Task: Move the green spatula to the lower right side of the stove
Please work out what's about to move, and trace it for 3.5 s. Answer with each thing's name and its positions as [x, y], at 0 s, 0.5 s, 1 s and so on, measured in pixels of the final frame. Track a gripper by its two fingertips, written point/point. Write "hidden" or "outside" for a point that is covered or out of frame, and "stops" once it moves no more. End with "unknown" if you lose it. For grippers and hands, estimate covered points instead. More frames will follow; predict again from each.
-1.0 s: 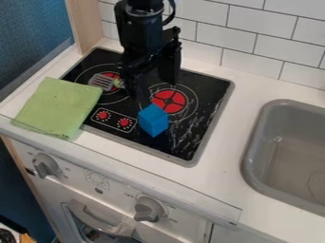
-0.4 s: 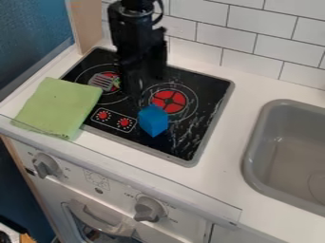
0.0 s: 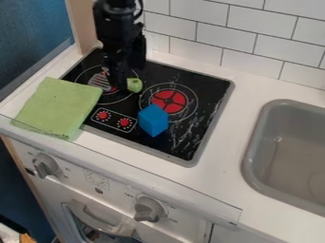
green-handled spatula: [115, 83] [115, 83] [118, 84] [143, 66] [169, 91] [188, 124] [196, 137] [193, 132]
black robot gripper: [122, 91]/[140, 70] [118, 98]/[134, 79] [120, 95]/[133, 81] [140, 78]/[155, 68] [160, 104]/[179, 102] [175, 139]/[198, 143] [182, 154]/[204, 159] [179, 149]/[200, 152]

